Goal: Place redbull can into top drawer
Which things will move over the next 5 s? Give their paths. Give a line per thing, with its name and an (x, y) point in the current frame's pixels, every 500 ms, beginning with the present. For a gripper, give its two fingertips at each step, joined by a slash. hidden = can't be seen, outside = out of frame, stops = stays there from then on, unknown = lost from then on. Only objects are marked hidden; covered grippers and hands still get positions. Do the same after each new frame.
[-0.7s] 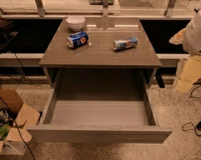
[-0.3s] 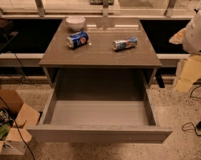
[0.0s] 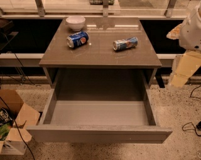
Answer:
red bull can: (125, 44) (125, 44) (125, 44) (125, 44) (125, 44) (125, 44) (125, 44) (125, 43) (121, 41) (113, 36) (102, 30)
robot gripper: (172, 89)/(170, 83) (159, 75)/(157, 70) (151, 68)/(149, 63) (143, 64)/(142, 59) (135, 59)/(134, 55) (128, 54)/(128, 50) (126, 52)/(126, 49) (121, 56)/(121, 52) (120, 55)/(120, 52) (120, 53)/(120, 50) (119, 50)/(120, 47)

